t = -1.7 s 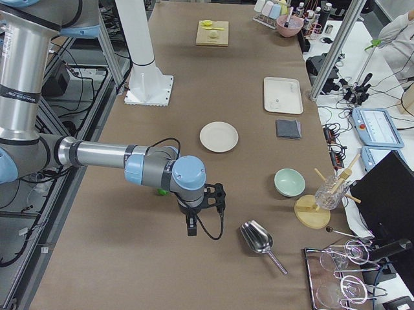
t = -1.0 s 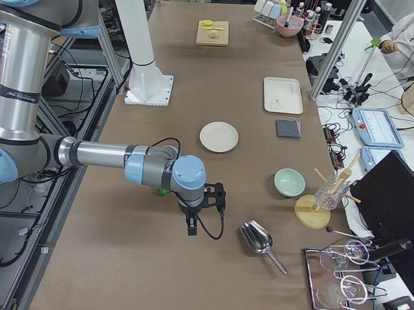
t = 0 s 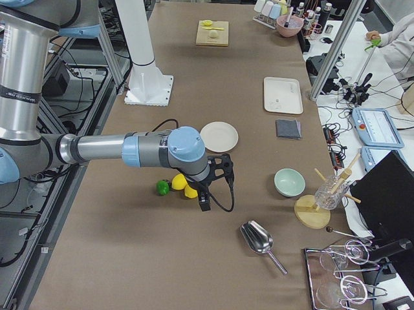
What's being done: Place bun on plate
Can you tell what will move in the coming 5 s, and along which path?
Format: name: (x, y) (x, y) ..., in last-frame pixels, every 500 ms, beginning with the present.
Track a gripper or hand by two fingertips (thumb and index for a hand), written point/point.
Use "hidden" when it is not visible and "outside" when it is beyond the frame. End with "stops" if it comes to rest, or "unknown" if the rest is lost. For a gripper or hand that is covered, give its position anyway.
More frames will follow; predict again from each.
round cream plate: (219, 137) (219, 137) (219, 137) (219, 137) (219, 137) (219, 137) (219, 137) (219, 137) (219, 136) (219, 134) (219, 121)
robot's left gripper: outside outside outside outside outside outside/(232, 2) (235, 0)/(231, 3) outside/(231, 3) outside/(231, 2) outside/(231, 2) (231, 3)/(228, 6)
robot's right gripper: (205, 182)/(209, 206) (209, 181)/(214, 205) (210, 179)/(216, 203) (214, 175)/(221, 198) (217, 170)/(221, 193) (221, 155)/(220, 177) (220, 140)/(217, 159) (220, 140)/(218, 156) (218, 144)/(217, 155) (214, 148)/(213, 152) (215, 142)/(215, 142)

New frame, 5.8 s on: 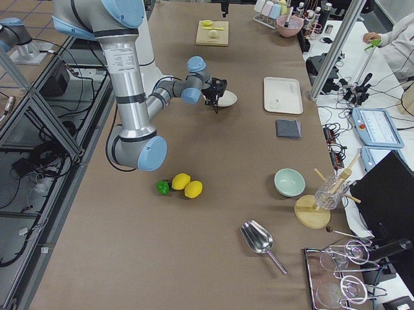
round cream plate: (221, 98) (218, 95) (214, 92) stops
small pale bun: (213, 34) (213, 34) (213, 34) (213, 34) (214, 35) (216, 42) (218, 50) (219, 59) (215, 74) (212, 87) (215, 94)
robot's left gripper: (225, 16)/(222, 19) (221, 27)/(219, 31) (217, 30)/(215, 35) (212, 31)/(210, 37) (212, 34)/(211, 37) (213, 37)/(213, 37) (222, 45)/(222, 46) (216, 69)/(216, 69) (210, 82)/(210, 83) (211, 86)/(210, 89) (211, 84)/(210, 88)
robot's right gripper: (216, 105)/(216, 106) (209, 94)/(208, 95) (212, 86)/(208, 95) (229, 86)/(224, 99) (244, 103)/(241, 118) (246, 129)/(246, 146) (233, 164)/(234, 185) (216, 181)/(217, 204) (211, 186)/(211, 208) stops

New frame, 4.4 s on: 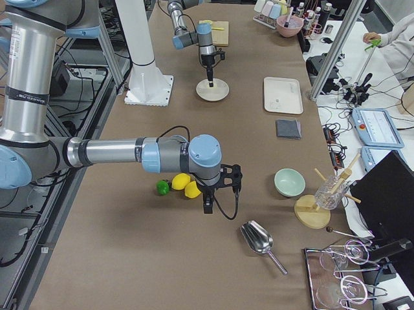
small pale bun: (212, 86) (214, 93) stops
hand on the left: (368, 39)/(364, 39) (370, 34)/(365, 33) (370, 36)/(365, 35) (369, 39)/(365, 38) (369, 39)/(365, 38) (369, 39)/(365, 38) (369, 39)/(365, 38) (370, 38)/(366, 37) (372, 37)/(367, 35) (374, 36)/(369, 35) (377, 38)/(372, 38)
robot's left gripper: (210, 86)/(210, 88) (211, 84)/(210, 88) (212, 82)/(211, 86) (221, 53)/(219, 60) (239, 15)/(235, 23) outside outside outside stops
robot's right gripper: (210, 186)/(210, 209) (210, 186)/(209, 209) (210, 186)/(209, 209) (210, 186)/(209, 209) (209, 187)/(209, 209) (208, 187)/(207, 210) (206, 188)/(205, 211) (205, 190)/(204, 213) (201, 194)/(199, 217) (199, 198)/(196, 221) (198, 198)/(195, 221)

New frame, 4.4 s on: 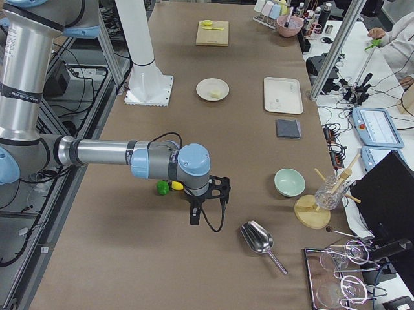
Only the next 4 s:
green-handled reacher tool: (366, 63) (368, 59) (371, 54) (373, 49) (374, 54) (375, 60) stops
hand on the left: (373, 36)/(369, 34) (376, 38)/(371, 37) (380, 40)/(373, 40) (383, 42)/(376, 43) (386, 43)/(379, 45) (389, 45)/(381, 47) stops

